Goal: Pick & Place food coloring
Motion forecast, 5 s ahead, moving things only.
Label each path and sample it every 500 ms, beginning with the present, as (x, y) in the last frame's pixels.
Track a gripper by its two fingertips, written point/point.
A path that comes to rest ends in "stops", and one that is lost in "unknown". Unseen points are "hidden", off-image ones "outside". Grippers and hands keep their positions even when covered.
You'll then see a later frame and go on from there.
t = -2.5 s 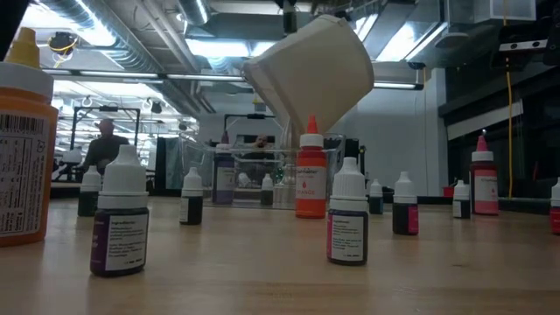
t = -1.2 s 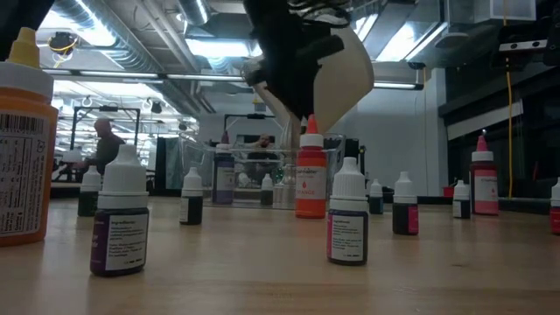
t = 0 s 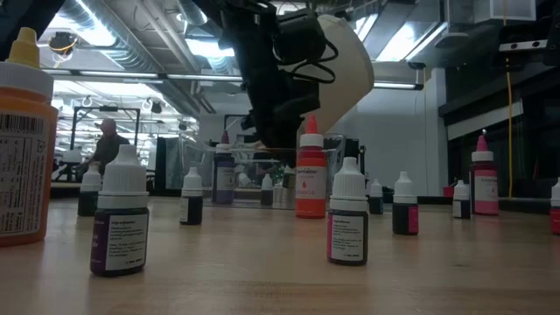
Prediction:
small dark dropper bottle with white cap: (290, 179) (290, 182) (291, 186) (291, 189) stops
robot's left gripper: (288, 165)/(291, 166) (292, 173)/(295, 173) (290, 175)/(293, 175) (290, 176)/(293, 176) (289, 176)/(292, 176) (286, 176)/(293, 177) (290, 103)/(298, 98) (213, 42)/(220, 35) (121, 85)/(121, 82) (70, 126)/(69, 116) (93, 162)/(87, 154)

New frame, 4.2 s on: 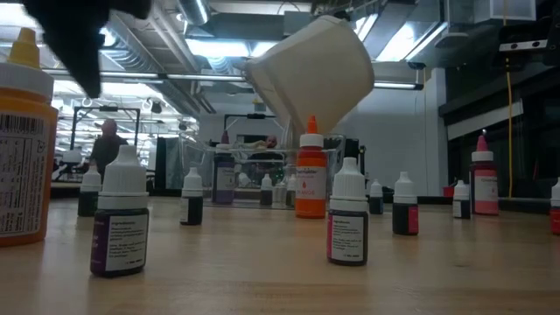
small dark green dropper bottle: (89, 192) (89, 192) (89, 192) (89, 192) (100, 182) (156, 130) (220, 93) (239, 136) (242, 163) (240, 174) (240, 176)
robot's left gripper: (97, 98)/(97, 94) (76, 147)/(72, 138) (94, 174)/(85, 166) (96, 186)/(89, 182) (97, 183)/(94, 182) (162, 115)/(162, 112) (218, 86)/(219, 84) (236, 130)/(237, 129) (241, 154)/(242, 153) (238, 168)/(239, 167) (238, 168)/(239, 167)

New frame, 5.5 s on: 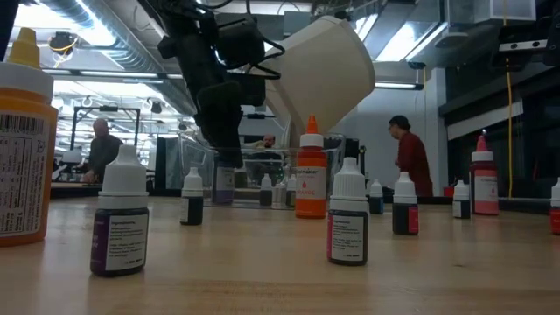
small dark green dropper bottle: (240, 176) (249, 193) (253, 200) stops
robot's left gripper: (238, 168)/(239, 167) (238, 168)/(239, 166) (239, 167)/(240, 166) (250, 127)/(250, 125) (209, 26)/(207, 22) (140, 33)/(136, 30) (161, 77)/(147, 69) (211, 134)/(185, 127) (212, 165)/(195, 162) (209, 173)/(190, 171) (205, 192)/(185, 192)

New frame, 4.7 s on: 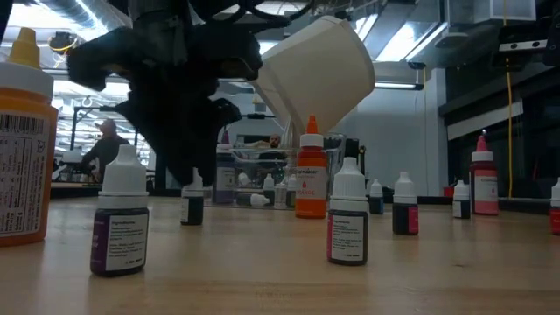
small dark dropper bottle with white label: (193, 197) (193, 193) (204, 165) (239, 98) (255, 119) (263, 144) (271, 163) (275, 174) (266, 183) (263, 186) (263, 188)
robot's left gripper: (207, 184)/(187, 183) (204, 192)/(188, 192) (208, 164)/(203, 164) (240, 74)/(240, 72) (251, 109)/(250, 108) (263, 141)/(262, 141) (271, 156)/(270, 157) (274, 168)/(273, 169) (269, 184)/(267, 185) stops

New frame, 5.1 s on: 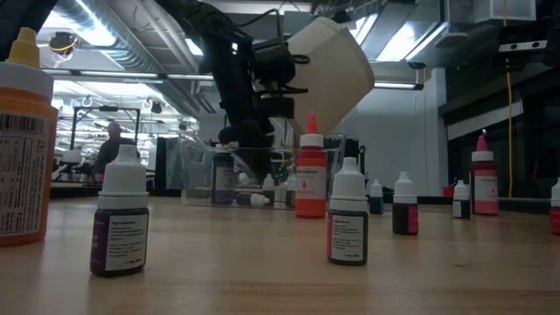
large yellow food coloring bottle: (21, 144) (21, 144) (21, 144) (21, 144) (21, 144) (21, 144) (82, 98) (183, 21) (193, 53) (212, 103) (226, 138)
robot's left gripper: (268, 178)/(266, 181) (261, 135)/(259, 136) (224, 32)/(216, 23) outside (59, 36)/outside (35, 151)/outside (24, 144)/outside (181, 20)/(185, 3) (192, 53)/(196, 53) (216, 102)/(218, 100) (226, 129)/(225, 128)

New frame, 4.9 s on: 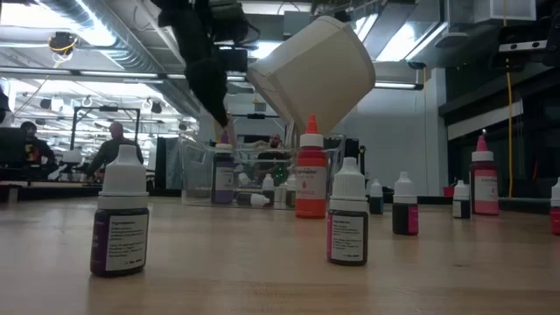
large yellow food coloring bottle: (224, 134) (235, 157) (232, 168) (228, 174) stops
robot's left gripper: (225, 125)/(224, 124) (234, 143)/(233, 143) (230, 158)/(228, 158) (222, 165)/(219, 166) (222, 162)/(217, 163) (218, 96)/(216, 94) (212, 34)/(207, 23) outside outside (145, 63)/(126, 9) (142, 137)/(101, 90)

